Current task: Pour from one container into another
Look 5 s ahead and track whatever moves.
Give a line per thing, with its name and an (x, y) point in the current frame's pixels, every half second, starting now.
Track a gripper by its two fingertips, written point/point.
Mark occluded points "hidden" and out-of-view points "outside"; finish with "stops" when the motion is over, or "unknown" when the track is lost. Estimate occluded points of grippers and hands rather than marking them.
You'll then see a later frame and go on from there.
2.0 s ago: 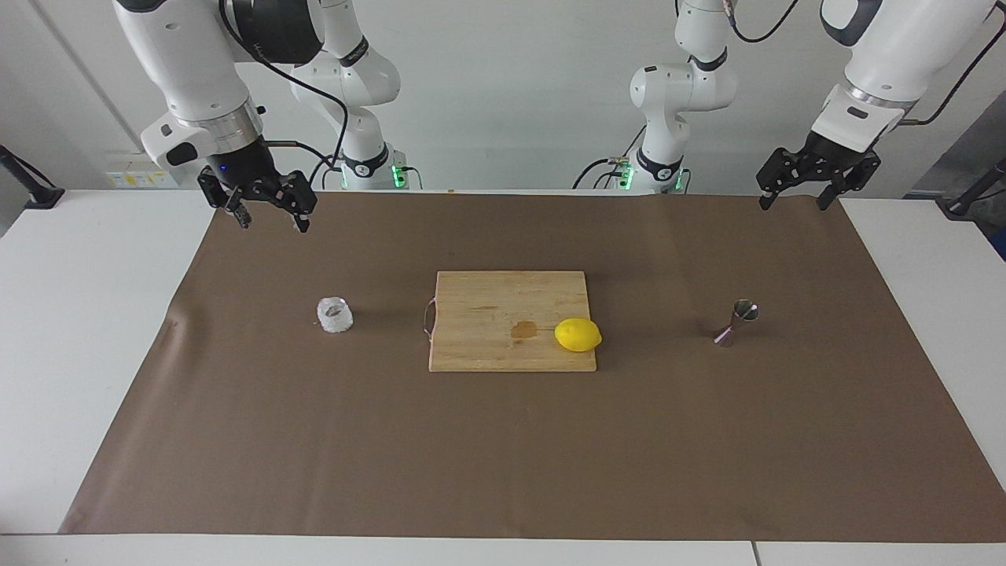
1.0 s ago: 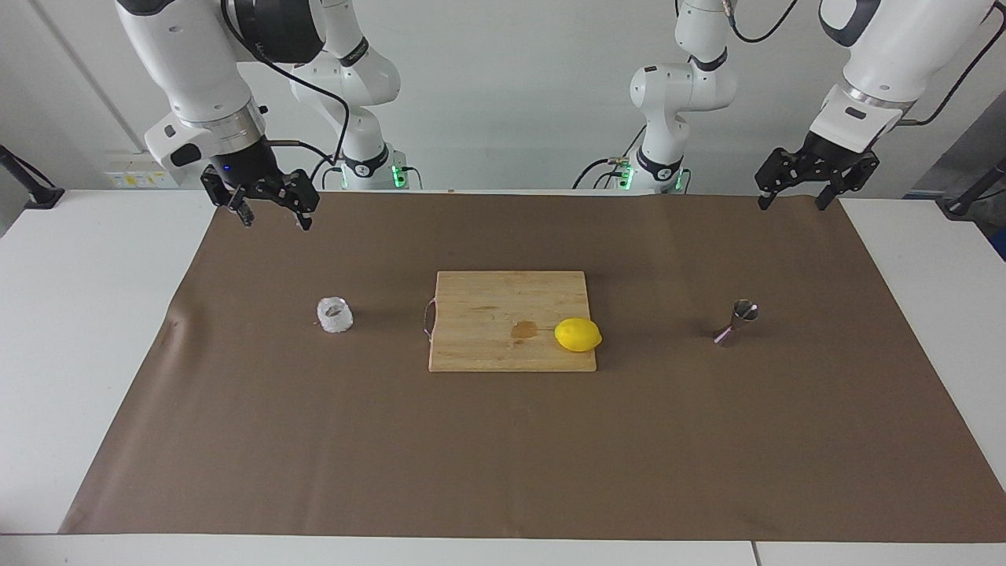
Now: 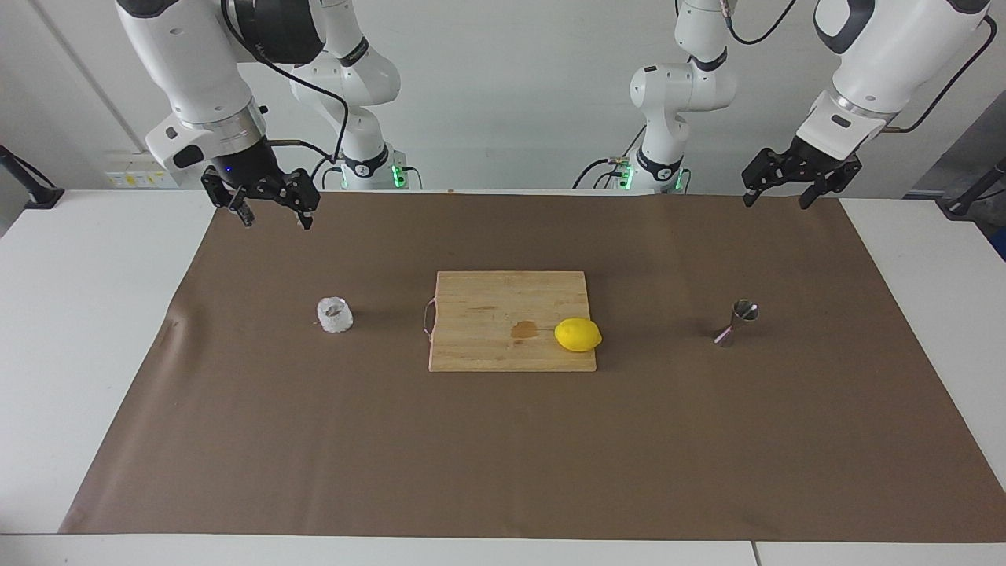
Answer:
robot's left gripper: (752, 202)/(803, 204) (754, 201)/(794, 206) (757, 231)/(784, 234) (767, 258)/(786, 253) (770, 266)/(786, 258) (774, 273)/(781, 257) (759, 290)/(760, 265) (764, 301)/(755, 270) (772, 316)/(754, 283) (768, 323)/(747, 289) (760, 326)/(739, 290)

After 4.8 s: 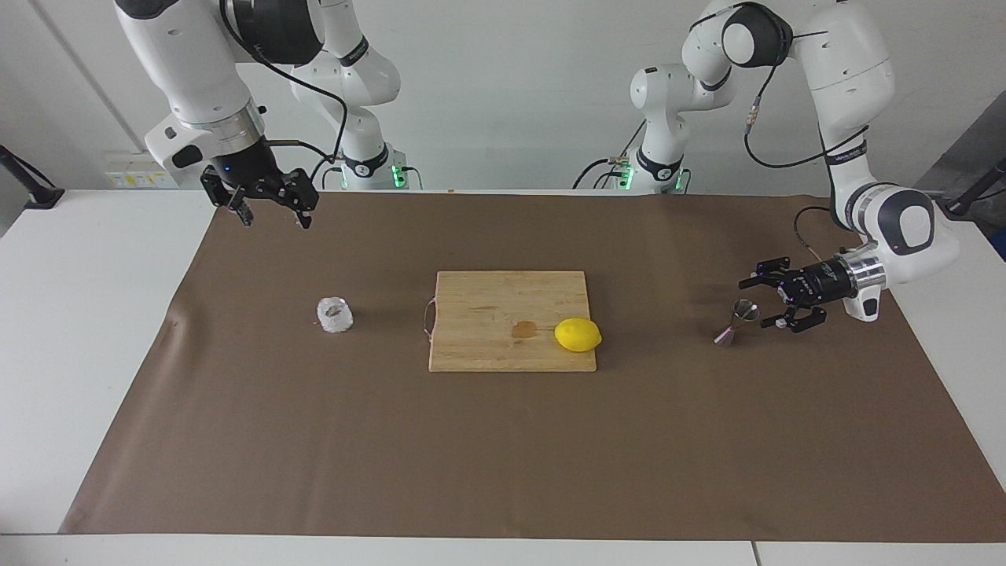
robot's left gripper: (762, 324)/(742, 289) (757, 329)/(736, 293) (751, 330)/(730, 294) (749, 330)/(730, 295) (746, 329)/(728, 297) (747, 329)/(729, 297) (746, 328)/(729, 299) (741, 325)/(729, 304) (739, 323)/(729, 305) (738, 324)/(728, 306) (724, 317)/(714, 299)

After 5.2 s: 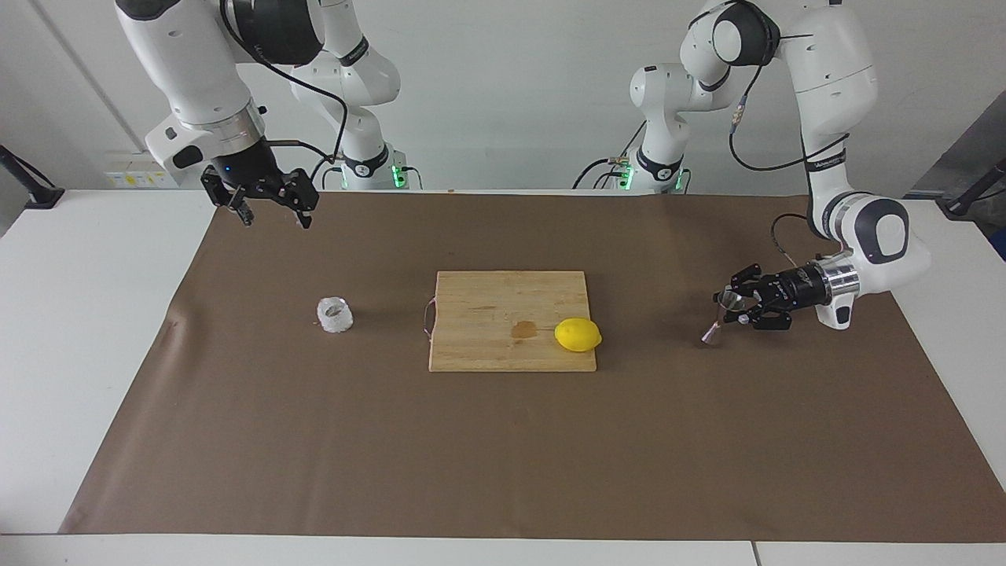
metal jigger: (718, 318) (658, 290) (607, 279) (558, 284) (509, 286) (498, 292) (501, 299) (500, 304) stops
robot's left gripper: (714, 311)/(706, 292) (663, 287)/(657, 268) (609, 277)/(606, 258) (560, 286)/(556, 265) (507, 288)/(501, 268) (494, 298)/(489, 279) (499, 308)/(493, 291) (497, 308)/(490, 291) (497, 309)/(490, 291) (506, 315)/(493, 282) (512, 318)/(497, 285)

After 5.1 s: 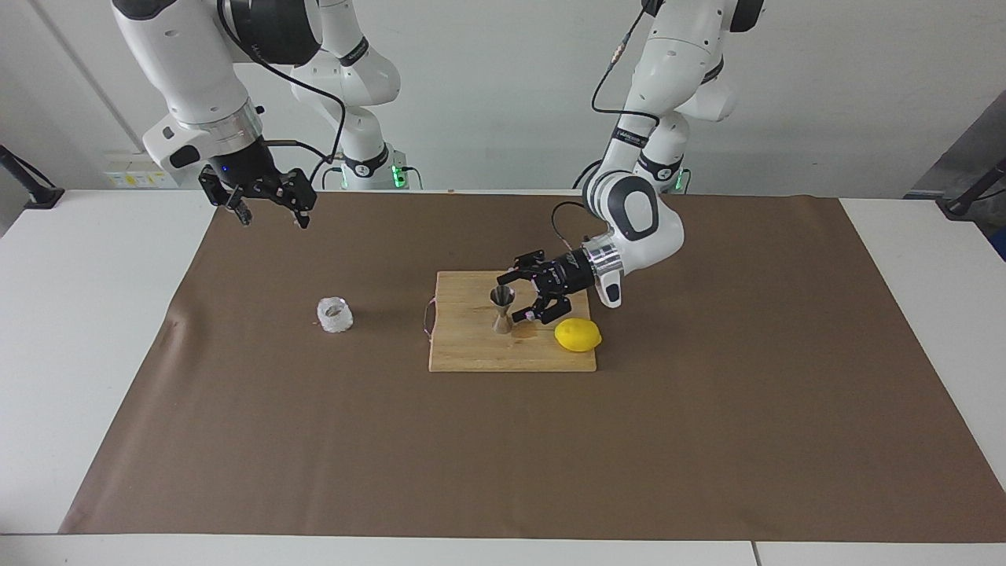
robot's left gripper: (517, 317)/(503, 284) (558, 304)/(553, 270) (593, 296)/(602, 269) (627, 289)/(650, 275) (671, 280)/(709, 275) (693, 252)/(740, 249) (707, 236)/(758, 236) (736, 233)/(786, 230) (751, 236)/(797, 230) (755, 240)/(806, 240) (748, 234)/(798, 232)
robot's right gripper: (250, 221)/(304, 224) (251, 220)/(305, 223) (251, 223)/(307, 221) (264, 244)/(314, 224) (276, 273)/(310, 237) (290, 312)/(307, 274) (303, 326)/(315, 289) (320, 331)/(328, 295) (329, 332)/(335, 296) (336, 332)/(341, 295) (341, 325)/(344, 305)

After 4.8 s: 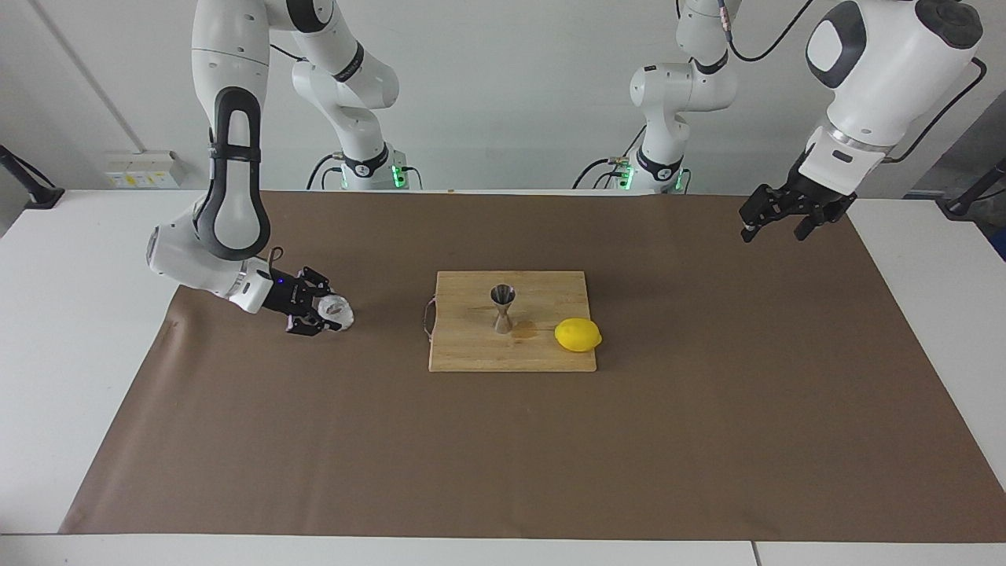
small clear glass cup: (335, 314) (338, 314) (354, 310) (384, 298) (402, 293) (429, 288) (459, 284) (473, 287) stops
robot's left gripper: (749, 236)/(798, 234) (751, 232)/(800, 230) (752, 230)/(801, 227) (750, 224)/(800, 222) (764, 220)/(816, 221) stops
robot's right gripper: (340, 327)/(343, 303) (342, 326)/(345, 306) (357, 325)/(360, 304) (384, 311)/(388, 290) (420, 306)/(424, 284) (440, 302)/(444, 280) (459, 301)/(462, 279) (477, 302)/(478, 282) stops

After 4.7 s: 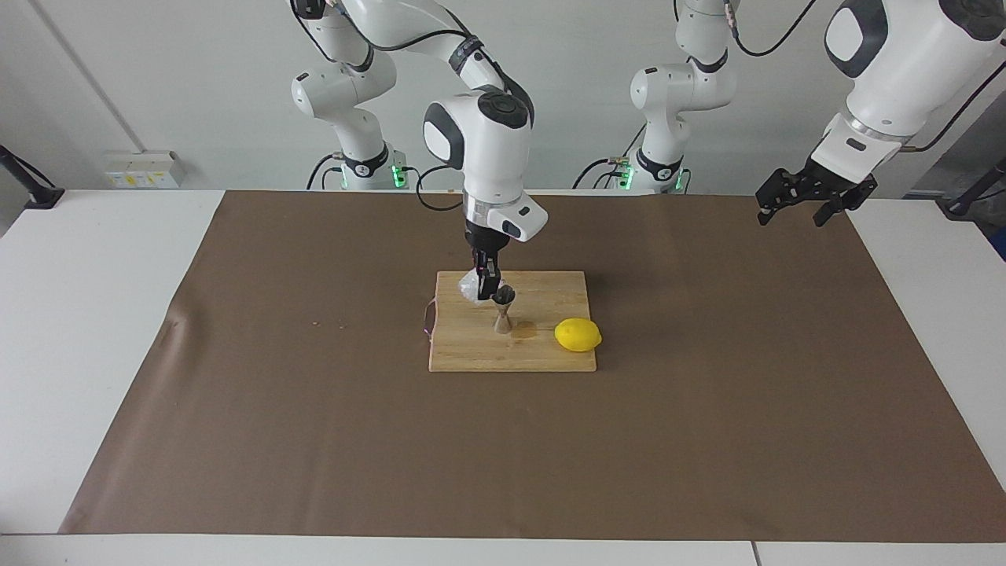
small clear glass cup: (479, 286) (479, 286) (479, 286) (480, 285) (481, 285) (481, 283) (481, 278) (461, 291) (433, 302) (394, 313) (360, 318)
robot's right gripper: (484, 298)/(480, 280) (486, 299)/(479, 281) (485, 300)/(476, 283) (489, 299)/(478, 283) (487, 300)/(475, 284) (491, 296)/(481, 280) (487, 291)/(480, 274) (463, 304)/(461, 285) (435, 317)/(436, 296) (394, 332)/(398, 310) (360, 332)/(364, 312)

